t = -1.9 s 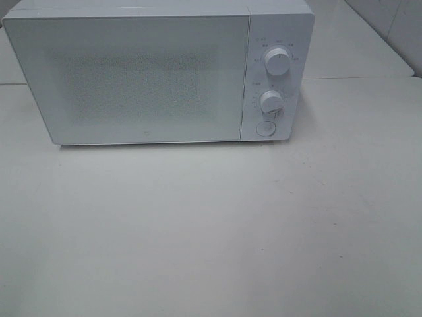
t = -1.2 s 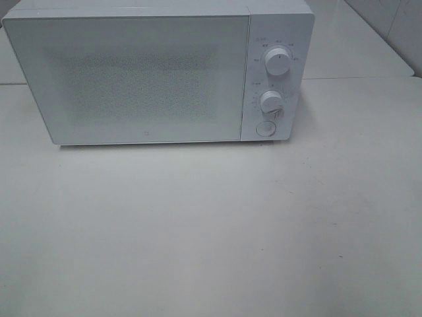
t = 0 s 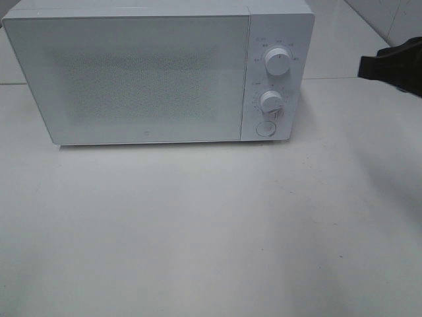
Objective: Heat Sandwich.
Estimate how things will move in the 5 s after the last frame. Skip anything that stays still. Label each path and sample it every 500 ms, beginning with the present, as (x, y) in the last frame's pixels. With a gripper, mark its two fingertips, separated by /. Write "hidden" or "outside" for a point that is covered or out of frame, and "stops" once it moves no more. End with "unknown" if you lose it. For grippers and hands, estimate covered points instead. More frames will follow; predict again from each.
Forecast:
white microwave door: (134, 79) (134, 79) (134, 79) (134, 79) (134, 79) (134, 79) (134, 79) (134, 81) (112, 124) (96, 135) (81, 146)
black robot gripper: (379, 74)/(382, 79) (319, 100)/(322, 106) (262, 124)/(265, 129) (266, 131)/(267, 136) (267, 128)/(268, 132) (266, 127)/(266, 131) (264, 127)/(264, 131) (264, 126)/(264, 131) (264, 127)/(264, 131) (278, 127)/(278, 132) (292, 128)/(293, 133)

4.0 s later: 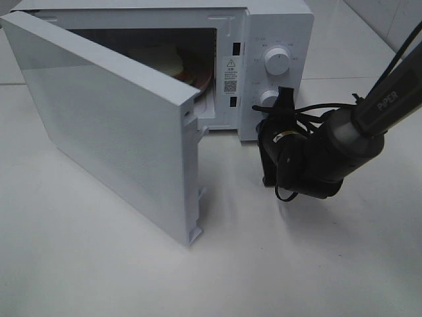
white microwave door: (112, 124) (96, 135) (81, 146) (75, 151) stops
black robot gripper: (264, 127)/(264, 131) (278, 127)/(278, 132) (292, 128)/(293, 133) (296, 134)/(299, 138) (294, 144)/(300, 147) (291, 154)/(300, 156) (310, 154)/(324, 150) (335, 160)/(351, 150) (337, 169)/(357, 153) (264, 171)/(284, 153) (228, 140)/(242, 120)

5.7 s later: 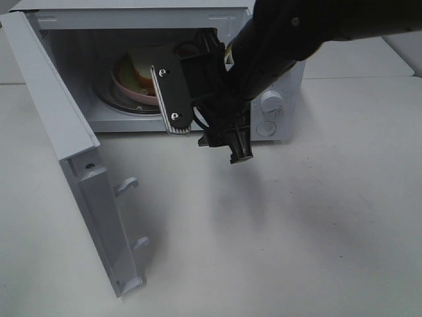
black robot gripper: (200, 143)/(207, 119) (189, 134)/(196, 110) (179, 126)/(184, 101) (169, 118)/(173, 92) (170, 116)/(173, 91) (171, 114)/(174, 90) (171, 112)/(174, 91) (170, 112)/(173, 96) (169, 112)/(172, 100) stops

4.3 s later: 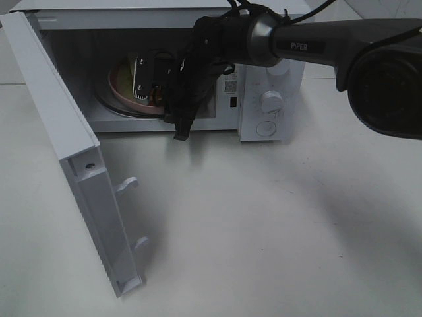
pink plate with sandwich: (160, 82) (161, 81) (163, 81) (162, 83) (160, 86) (156, 88) (153, 91) (150, 92) (173, 111) (206, 133) (239, 153)
black robot gripper: (168, 112)/(171, 102) (169, 110)/(171, 102) (169, 108)/(171, 101) (168, 111)/(170, 104) (168, 115)/(169, 107) (168, 120)/(169, 112) (168, 123)/(170, 116) (170, 127)/(172, 119) (196, 147)/(198, 139) (235, 171)/(237, 162) (272, 192)/(275, 182)

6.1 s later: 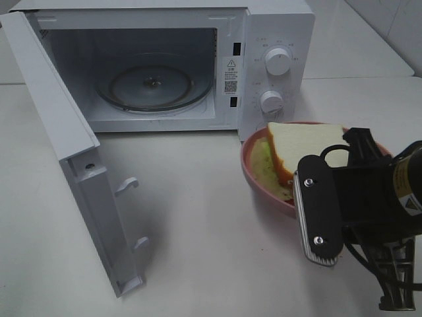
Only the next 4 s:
pink plate with sandwich: (318, 171) hidden hidden hidden hidden (419, 185) (417, 189) stops
black robot gripper: (349, 209)/(352, 199) outside outside outside (404, 160)/(414, 153) (368, 192)/(381, 184) (346, 209)/(376, 192) (323, 213)/(371, 196) (322, 149)/(375, 136)

